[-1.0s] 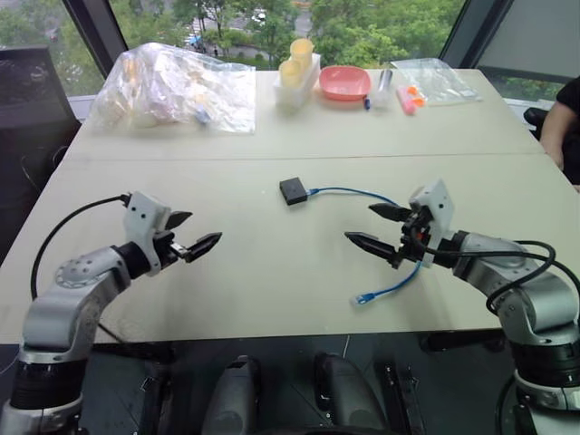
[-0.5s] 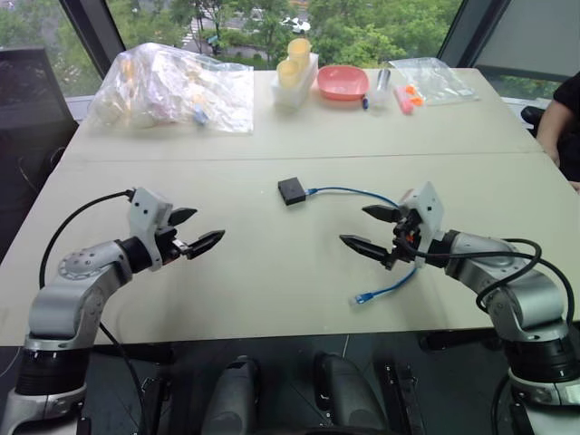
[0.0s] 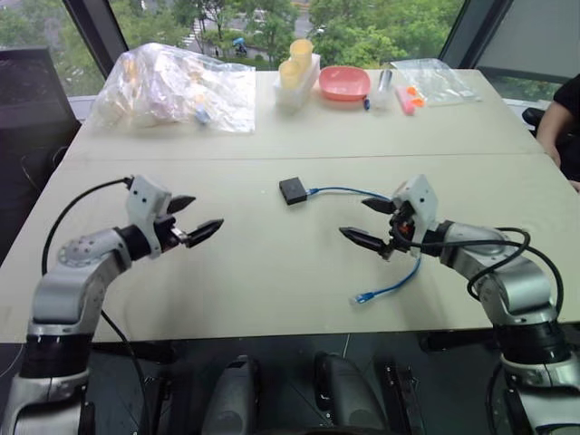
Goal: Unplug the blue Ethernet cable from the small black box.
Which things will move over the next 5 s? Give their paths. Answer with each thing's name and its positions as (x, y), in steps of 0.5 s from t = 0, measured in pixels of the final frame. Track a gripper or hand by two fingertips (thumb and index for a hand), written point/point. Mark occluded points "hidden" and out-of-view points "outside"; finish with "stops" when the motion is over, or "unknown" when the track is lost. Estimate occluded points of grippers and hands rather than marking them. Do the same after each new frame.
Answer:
small black box: (293, 191) (284, 190) (278, 189) (273, 168) (291, 143) (295, 139) (293, 138) (292, 124) (304, 133) stops
blue Ethernet cable: (381, 237) (372, 236) (369, 236) (362, 229) (377, 217) (381, 216) (371, 217) (373, 207) (391, 210) (391, 208) (395, 207)
left gripper: (197, 198)/(224, 219) (203, 203)/(220, 232) (179, 201)/(205, 227) (170, 169)/(198, 190) (255, 125)/(266, 130) (286, 129)/(296, 130) (293, 130)/(297, 127) (289, 114)/(292, 110) (302, 122)/(304, 118) (301, 121)/(304, 117) (298, 119)/(301, 114)
right gripper: (361, 201)/(339, 228) (314, 180)/(299, 208) (296, 192)/(293, 201) (295, 175)/(293, 179) (319, 150)/(317, 155) (324, 147)/(322, 153) (340, 138)/(322, 174) (333, 144)/(334, 159) (316, 134)/(319, 151) (323, 132)/(324, 141) (321, 134)/(323, 140)
hand on the left: (559, 158)/(559, 168) (551, 160)/(556, 171) (553, 158)/(547, 164) (560, 160)/(554, 166) (569, 161)/(561, 168) (571, 162)/(562, 169) (575, 164)/(566, 171) (570, 163)/(562, 169) (573, 163)/(562, 169) (566, 162)/(556, 170) (566, 162)/(556, 170)
hand on the right: (570, 181)/(578, 190) (555, 169)/(564, 183) (544, 163)/(555, 180) (552, 164)/(562, 181) (557, 167)/(569, 186) (560, 167)/(571, 187) (563, 171)/(573, 188) (559, 169)/(568, 185) (562, 169)/(568, 185) stops

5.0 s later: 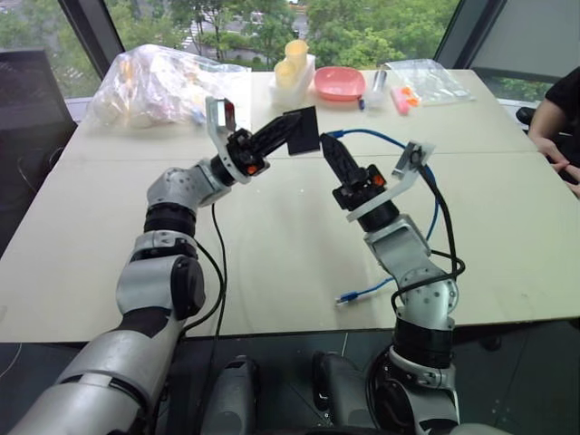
small black box: (302, 130) (287, 137) (291, 136) (300, 140) (304, 139) (307, 142) (307, 145) (307, 147) (297, 158) (310, 170) (334, 182)
blue Ethernet cable: (395, 207) (383, 204) (375, 208) (397, 213) (388, 208) (392, 212) (393, 214) (398, 213) (392, 218) (417, 240) (417, 258)
left gripper: (298, 119)/(301, 114) (284, 128)/(286, 124) (285, 128)/(289, 124) (295, 130)/(298, 127) (298, 130)/(302, 126) (302, 134)/(305, 130) (302, 137)/(305, 133) (302, 138)/(305, 134) (294, 150)/(297, 146) (309, 162)/(314, 163) (330, 176)/(337, 182)
right gripper: (321, 134)/(323, 140) (309, 134)/(311, 141) (330, 152)/(332, 163) (328, 150)/(330, 162) (321, 152)/(323, 163) (323, 146)/(324, 156) (326, 142)/(326, 150) (326, 146)/(326, 151) (318, 157)/(320, 162) (362, 180)/(362, 186) (379, 210)/(355, 208)

